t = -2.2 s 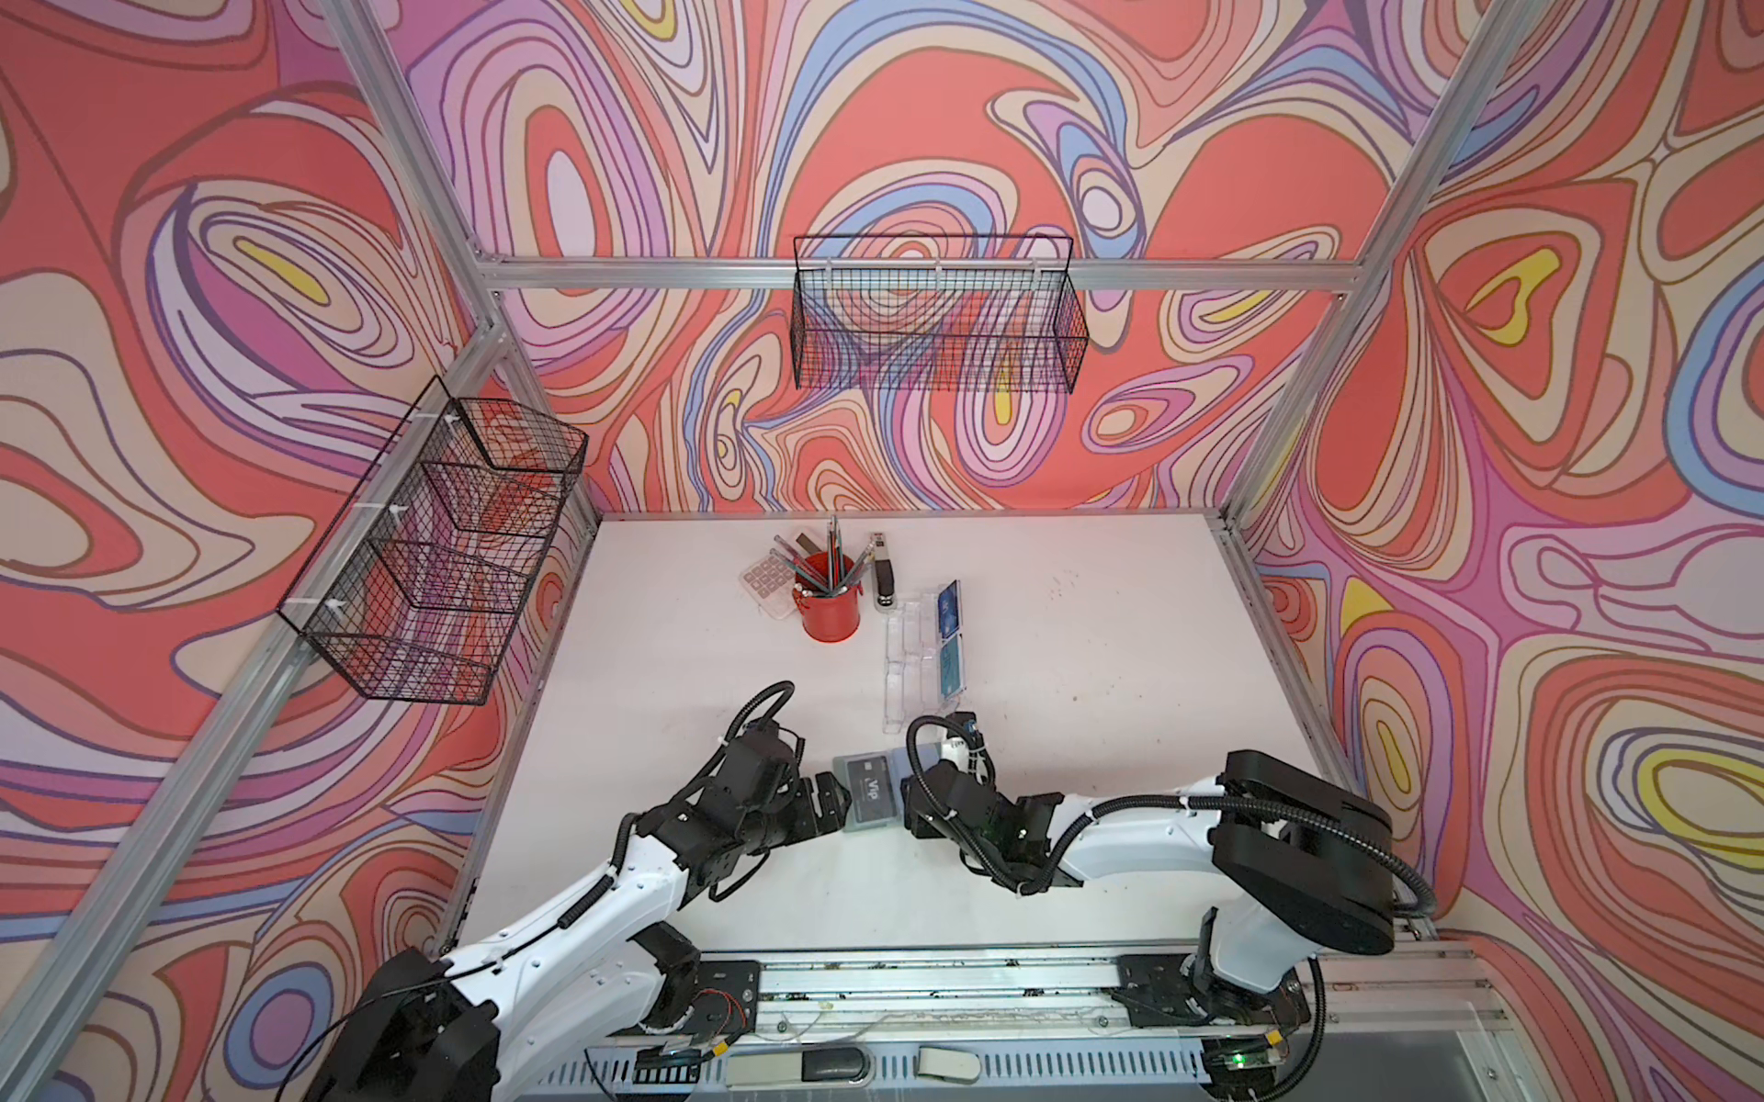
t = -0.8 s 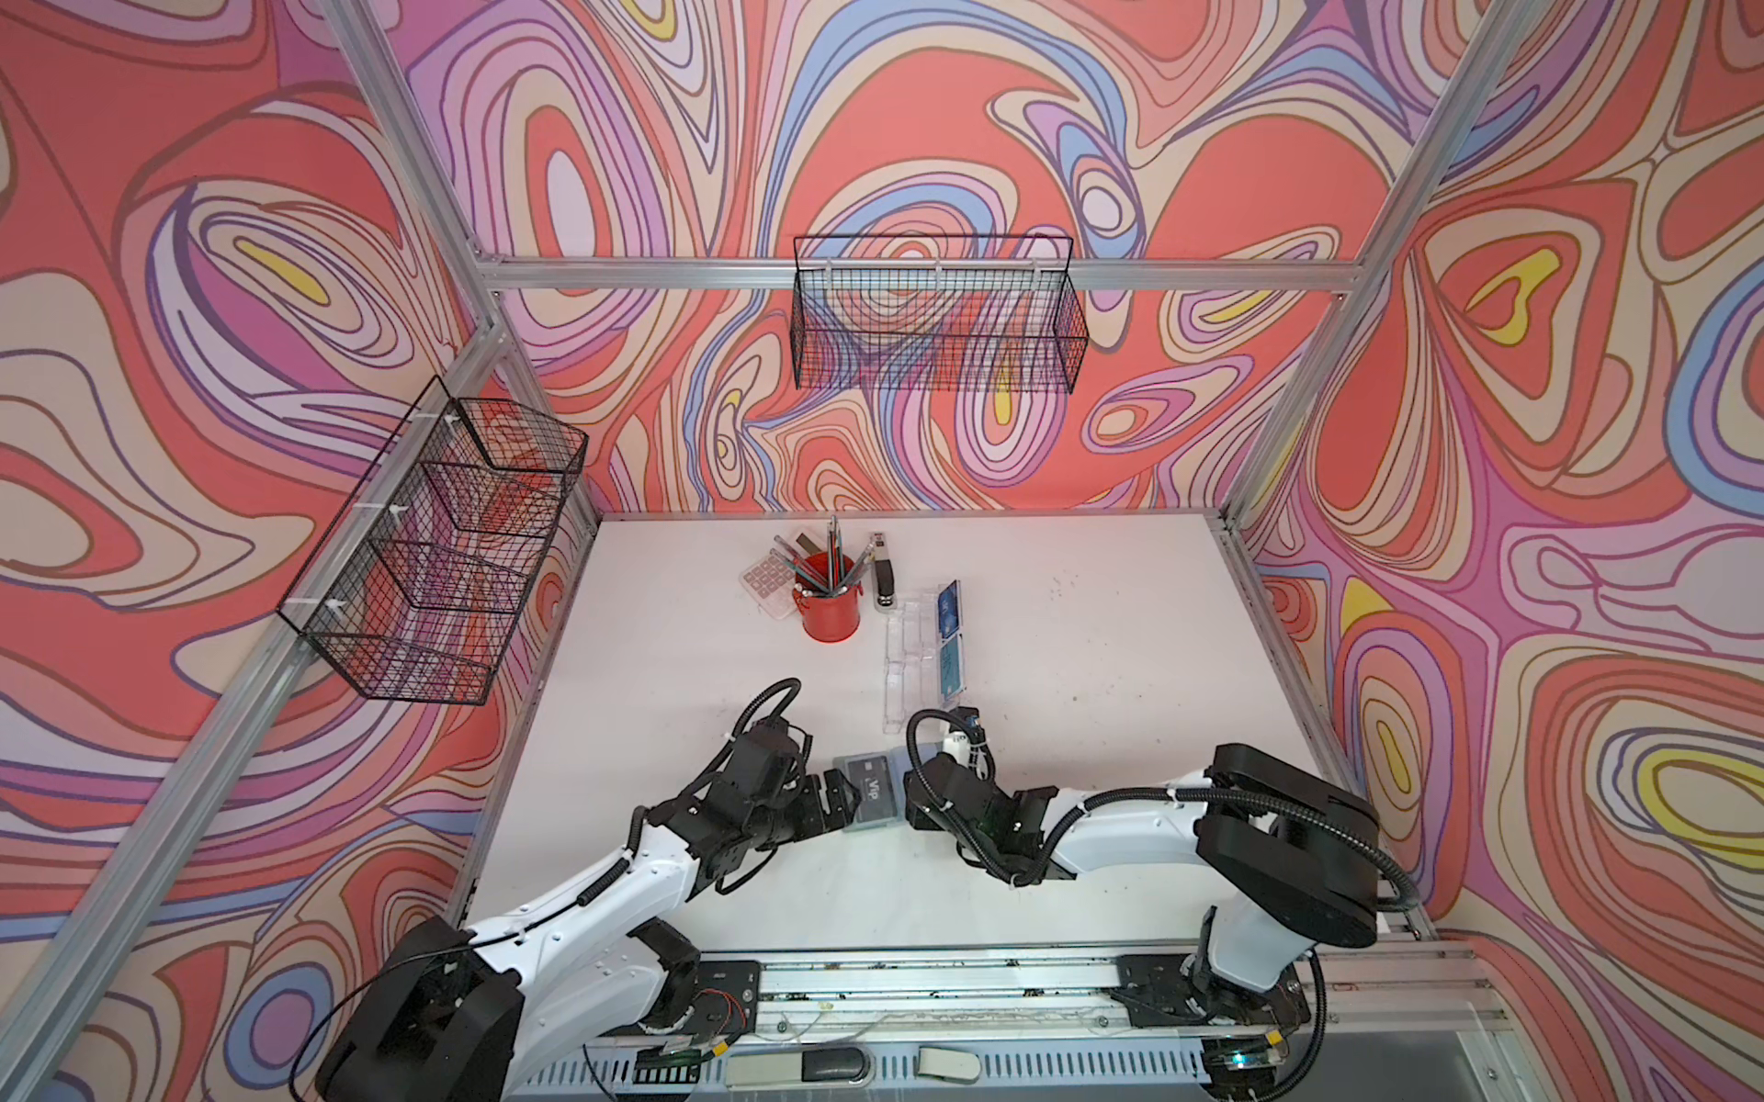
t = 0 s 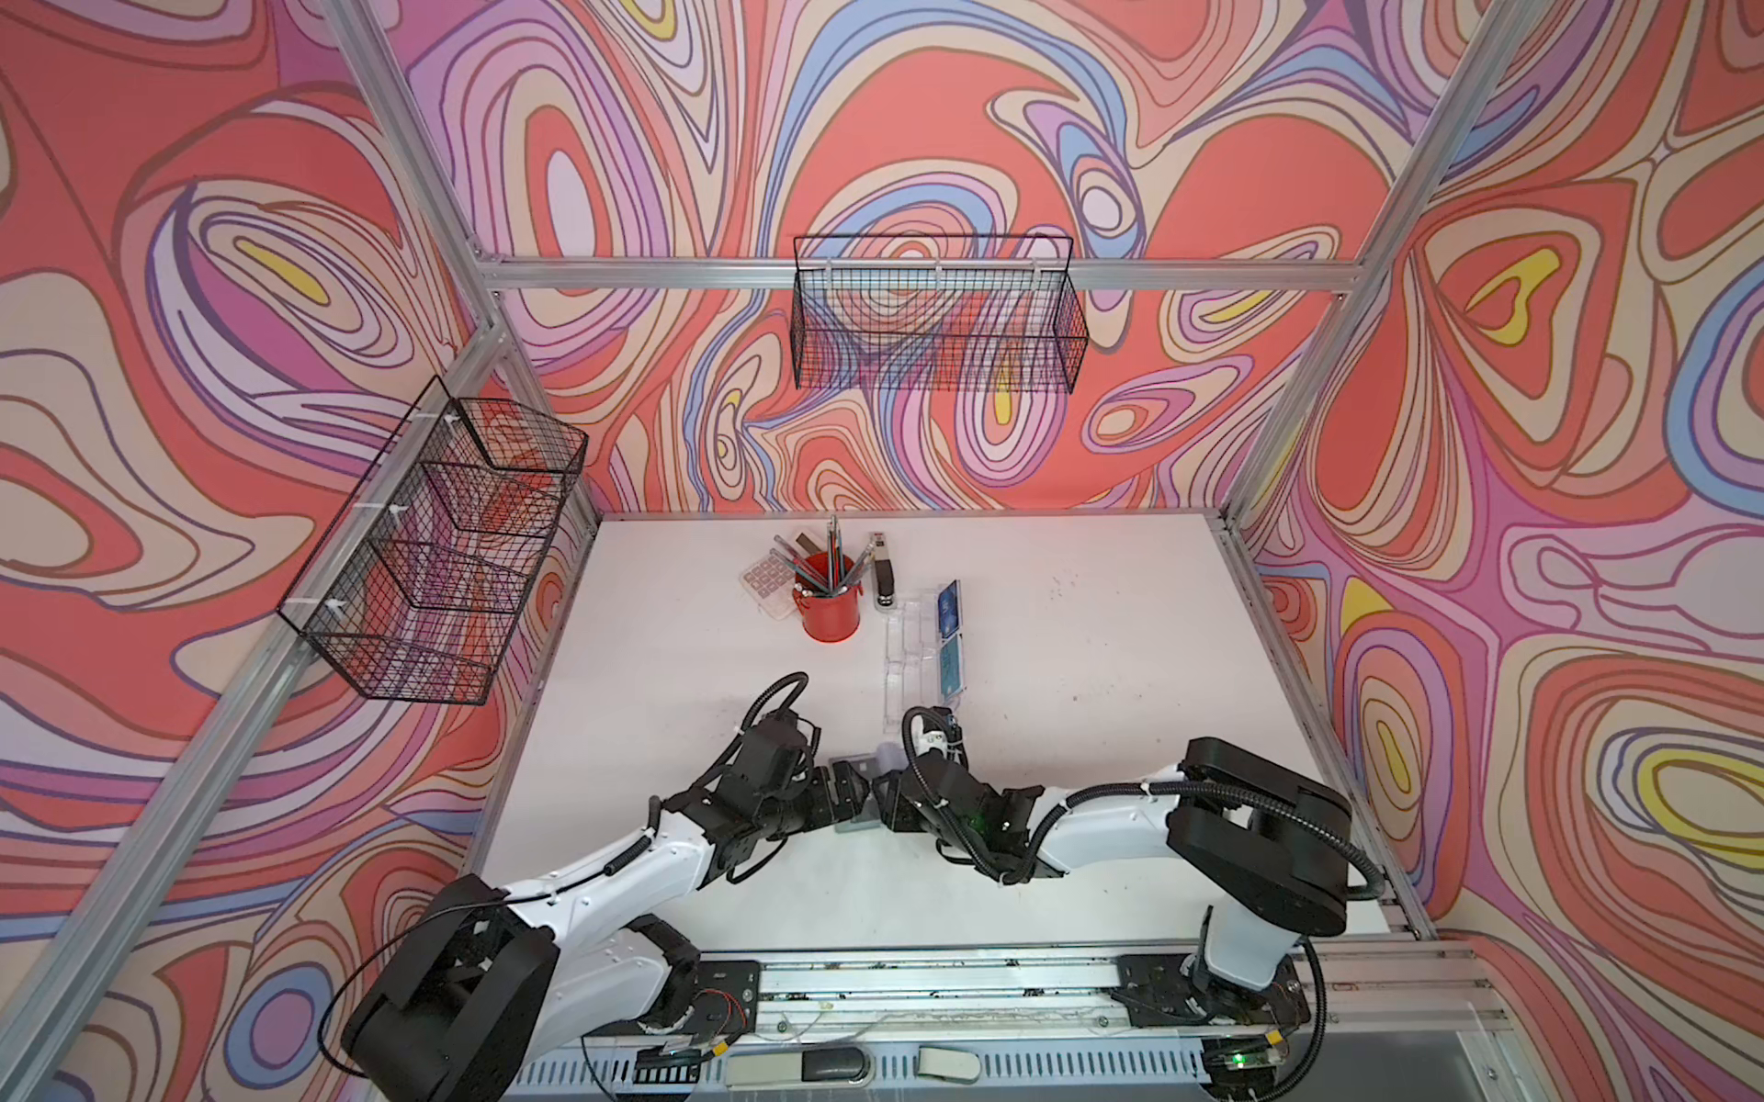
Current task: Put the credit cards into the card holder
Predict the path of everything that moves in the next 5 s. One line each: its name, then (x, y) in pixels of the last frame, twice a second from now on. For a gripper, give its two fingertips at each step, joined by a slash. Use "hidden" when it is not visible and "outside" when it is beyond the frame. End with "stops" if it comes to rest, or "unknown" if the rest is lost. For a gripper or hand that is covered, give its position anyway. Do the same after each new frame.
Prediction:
robot's left gripper: (816, 804)/(868, 788) (821, 800)/(872, 784) (811, 803)/(862, 785) (784, 799)/(836, 778) (782, 807)/(835, 786) (798, 814)/(842, 798) (804, 816)/(846, 801) (802, 802)/(845, 791) (728, 794)/(785, 774) (703, 793)/(757, 770) (703, 793)/(758, 770)
robot's right gripper: (874, 784)/(901, 785) (874, 783)/(897, 785) (871, 782)/(887, 783) (848, 789)/(863, 790) (841, 782)/(858, 783) (875, 788)/(889, 789) (853, 790)/(865, 791) (947, 659)/(975, 665) (962, 631)/(993, 638) (945, 648)/(972, 654) (951, 662)/(960, 664)

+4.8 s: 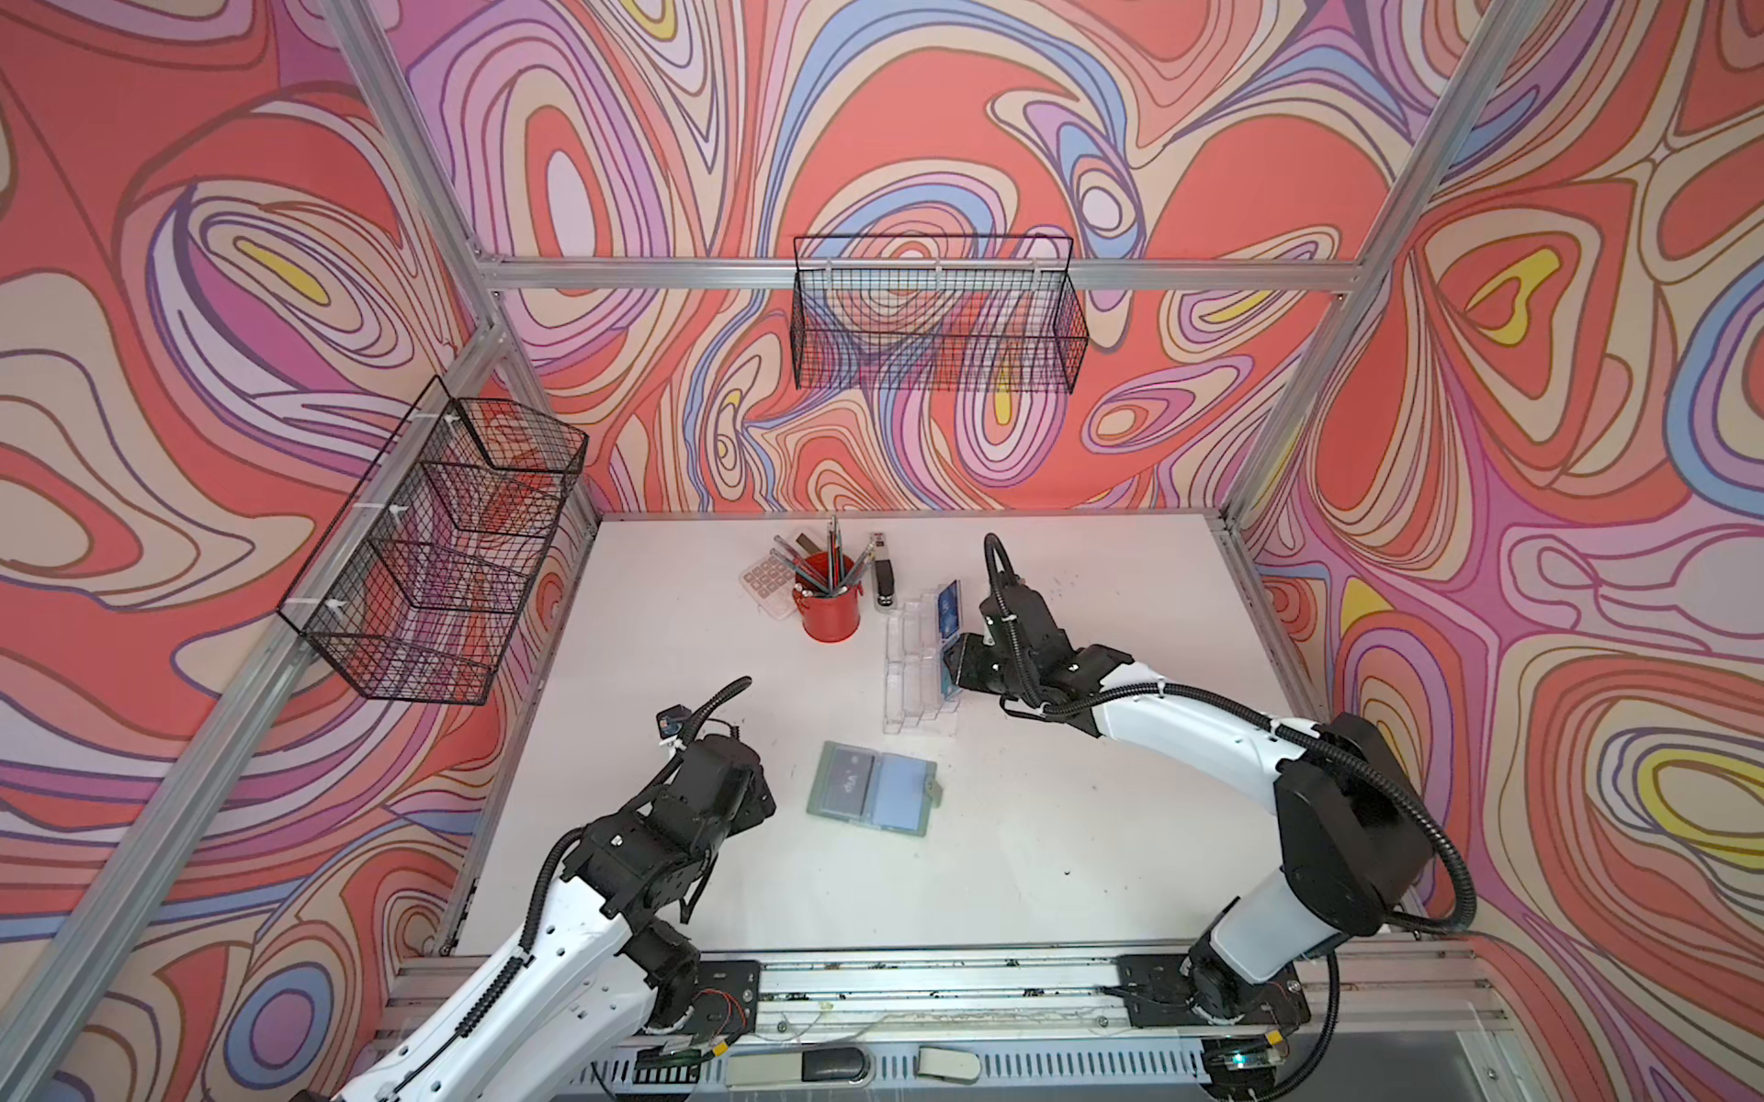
red credit card: hidden hidden hidden hidden hidden hidden (937, 653) (973, 667) (910, 771) stops
robot's left gripper: (704, 794)/(758, 771) (703, 793)/(758, 770) (703, 793)/(758, 771) (703, 793)/(758, 771) (704, 794)/(759, 771) (704, 794)/(758, 771) (704, 794)/(759, 771) (732, 810)/(790, 789) (791, 817)/(841, 800) (831, 822)/(875, 803) (814, 821)/(862, 802)
robot's right gripper: (946, 655)/(964, 659) (953, 660)/(957, 660) (940, 656)/(951, 657) (935, 657)/(946, 658) (927, 656)/(938, 658) (928, 648)/(939, 649) (940, 648)/(940, 648) (982, 664)/(982, 664) (920, 767)/(920, 767) stops

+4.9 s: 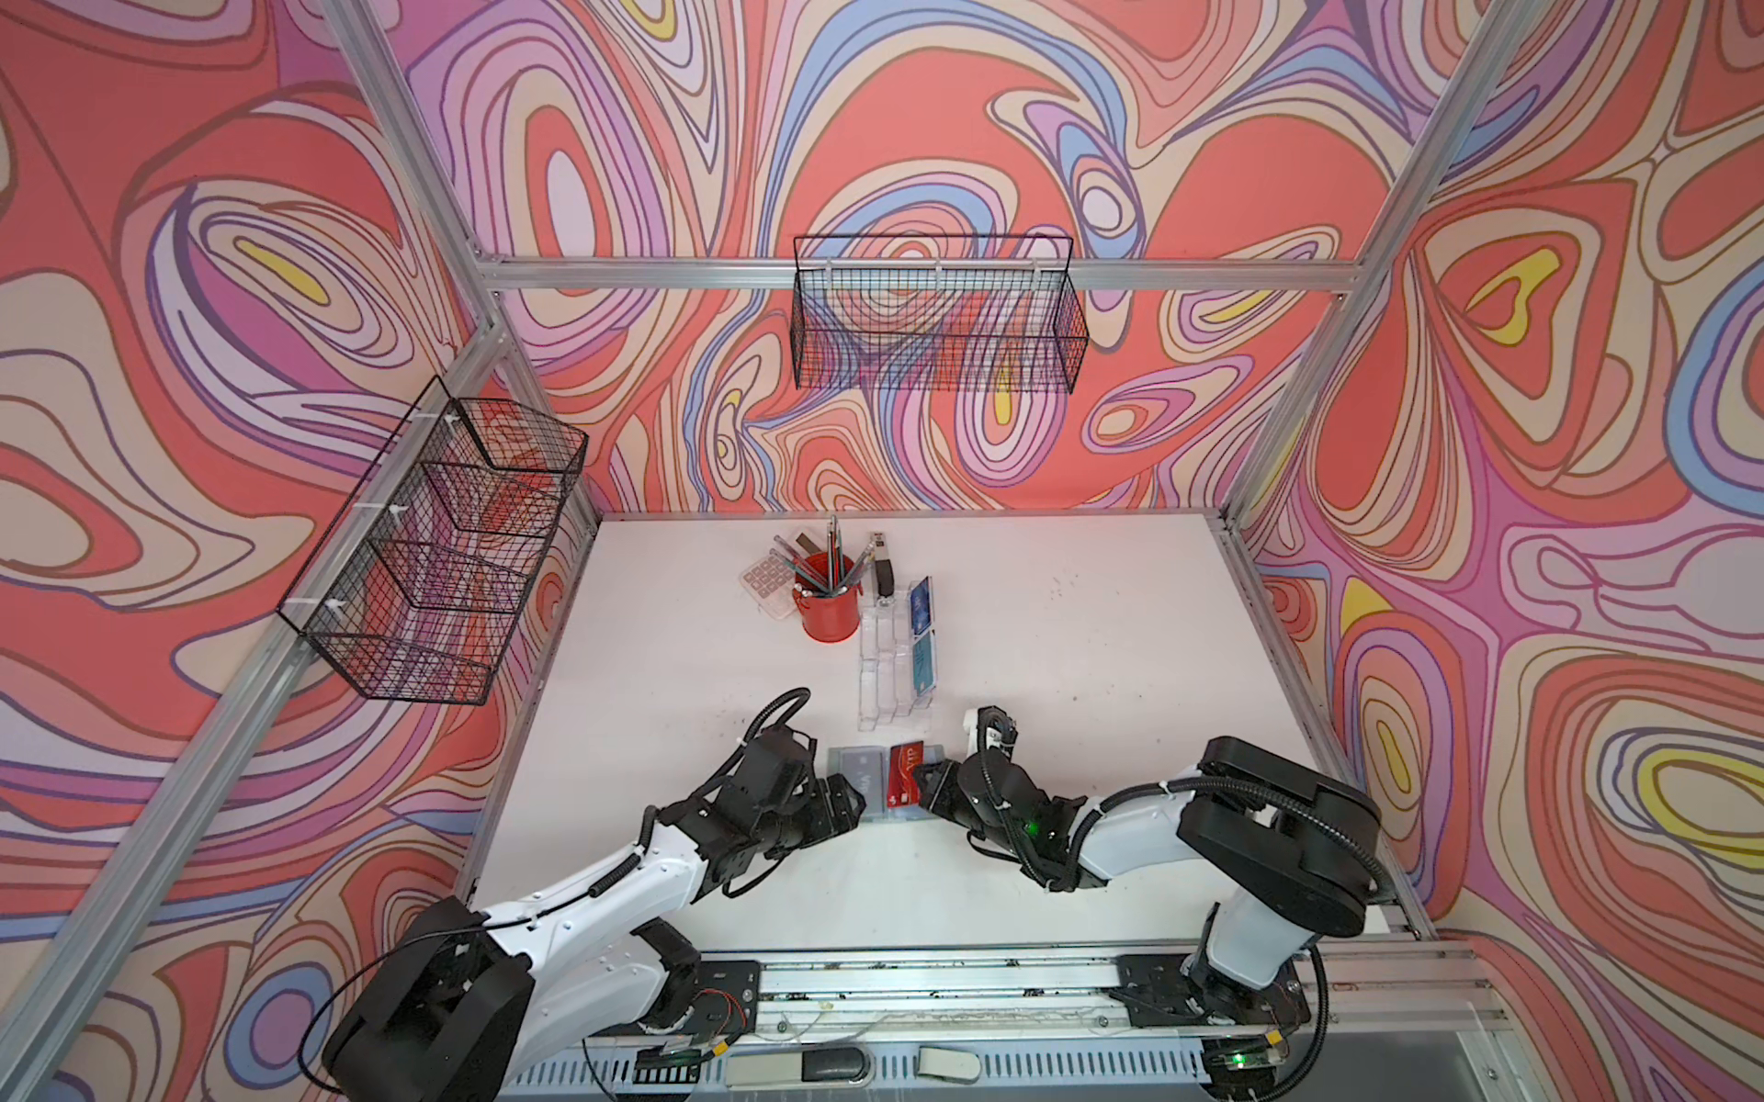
red credit card: (904, 774) (892, 771) (890, 771) (885, 769) (883, 771) (889, 771) (892, 772) (884, 775) (869, 777) stops
robot's right gripper: (915, 770)/(915, 770) (903, 768)/(903, 768) (901, 767)/(901, 767) (896, 763)/(896, 763) (892, 767)/(892, 767) (901, 769)/(901, 769) (904, 768)/(904, 768) (894, 771)/(894, 771) (870, 776)/(870, 776) stops

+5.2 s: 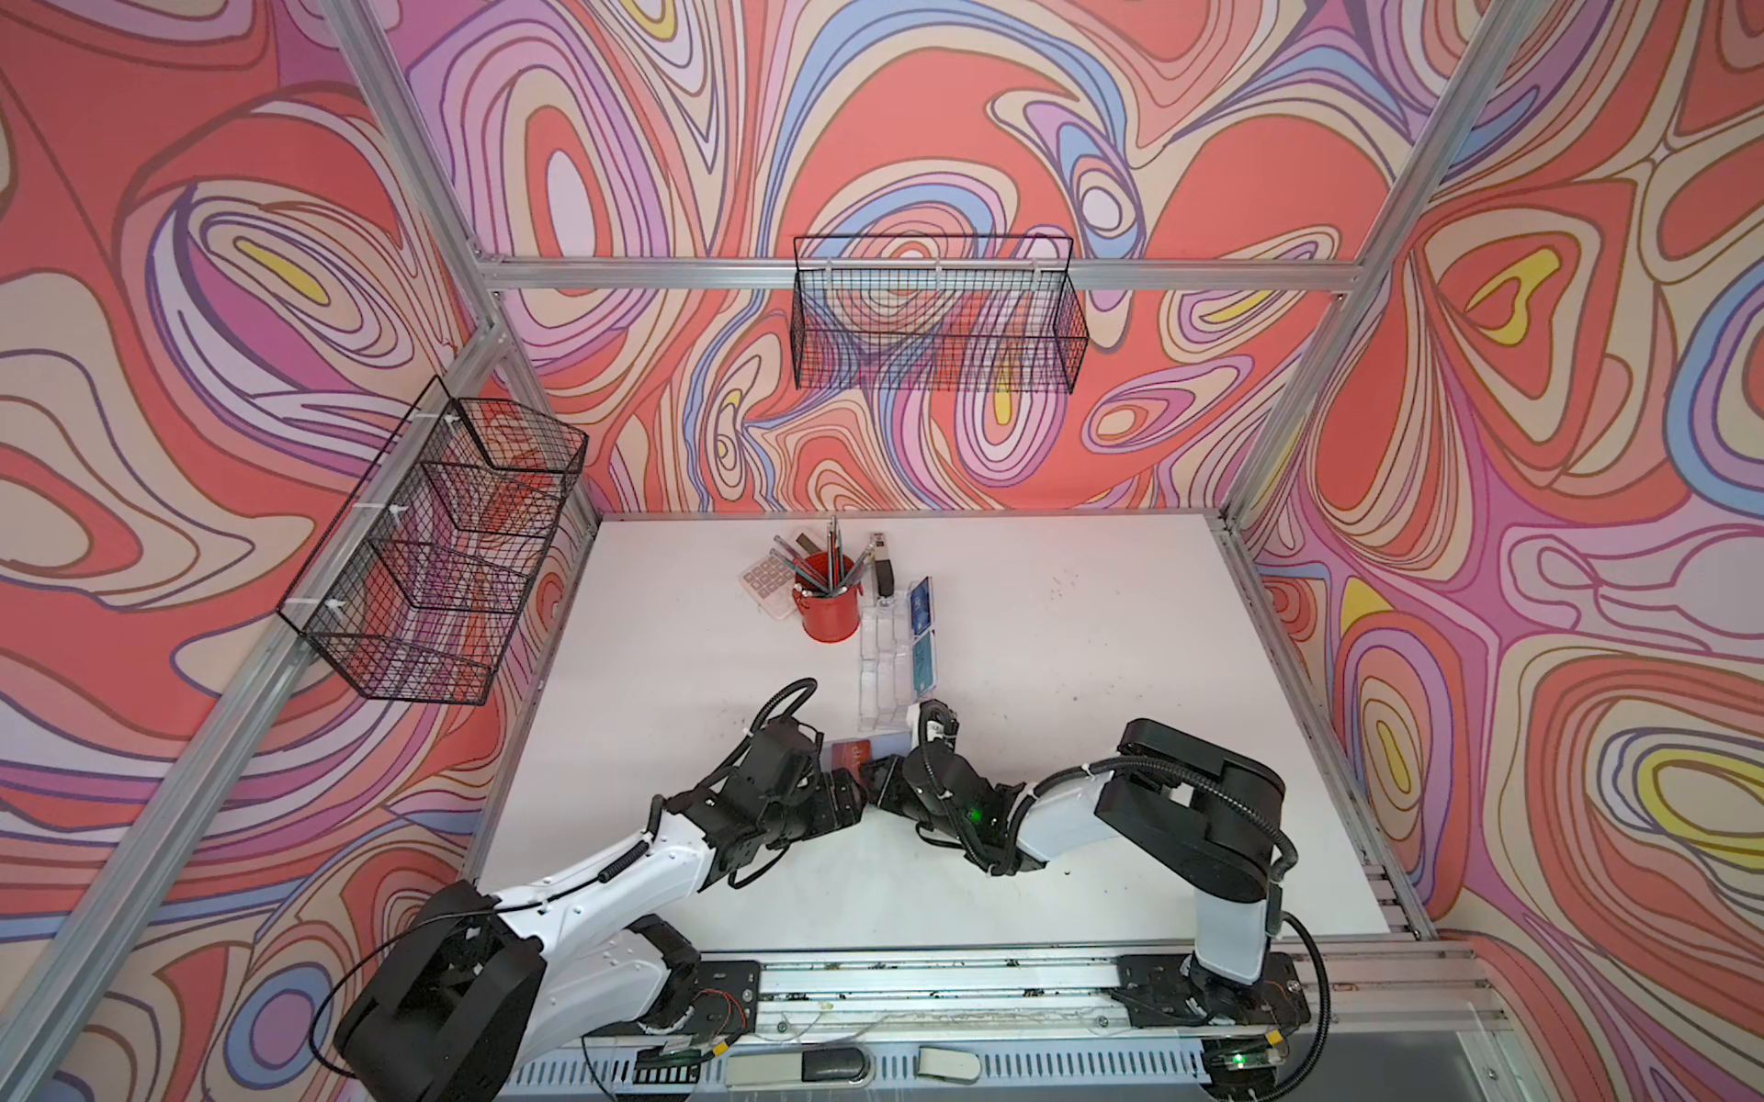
red credit card: (857, 771) (871, 774) stops
robot's left gripper: (817, 813)/(866, 796) (797, 802)/(841, 786) (829, 785)/(835, 782) (844, 768)/(846, 768) (860, 759)/(860, 759) (863, 756)/(863, 756) (824, 760)/(824, 760) (847, 758)/(848, 758) (851, 754)/(851, 753) (811, 800)/(824, 794) (820, 812)/(843, 803)
robot's right gripper: (861, 769)/(865, 770) (875, 762)/(895, 766) (879, 751)/(907, 757) (898, 733)/(932, 743) (890, 739)/(917, 746) (869, 742)/(891, 747) (878, 757)/(906, 762) (875, 756)/(900, 761) (873, 755)/(897, 759) (915, 747)/(947, 753) (922, 764)/(953, 768)

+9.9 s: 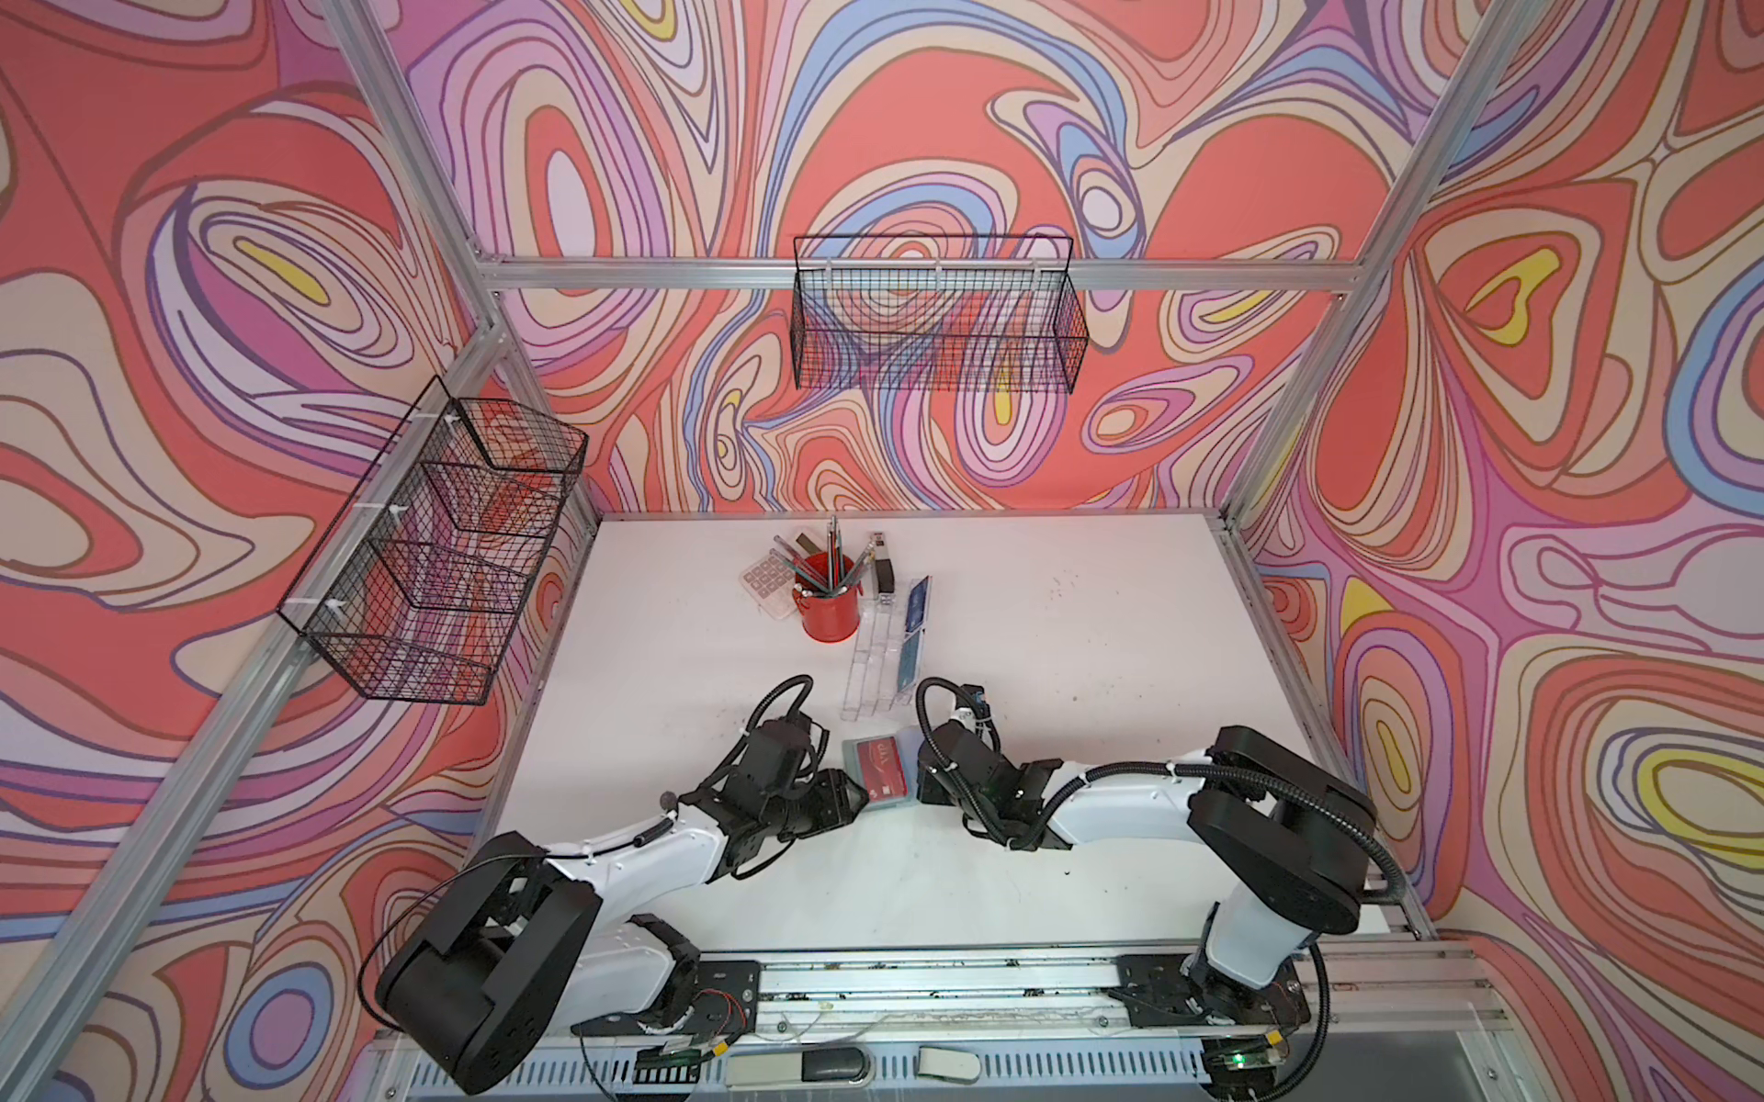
open grey-blue card holder: (901, 766) (888, 764) (874, 764) (865, 769) (865, 771) (865, 771) (865, 771) (861, 771) (847, 769) (853, 770) (865, 771)
red credit card: (879, 766) (864, 763) (849, 761) (838, 767) (838, 771) (838, 771) (838, 771) (834, 767) (826, 764) (832, 768) (841, 774)
robot's left gripper: (846, 805)/(868, 798) (844, 803)/(866, 796) (821, 768)/(843, 761) (809, 761)/(830, 754) (858, 753)/(865, 750) (845, 753)/(850, 752) (846, 752)/(851, 750) (829, 750)/(845, 744) (736, 767)/(763, 751) (775, 767)/(785, 761) (808, 797)/(818, 791)
robot's right gripper: (920, 760)/(940, 761) (881, 759)/(899, 760) (867, 766)/(882, 767) (856, 768)/(870, 769) (855, 768)/(867, 769) (858, 768)/(876, 770) (856, 772)/(875, 775) (836, 768)/(851, 772) (794, 764)/(809, 766) (825, 741)/(844, 742) (916, 665)/(944, 670)

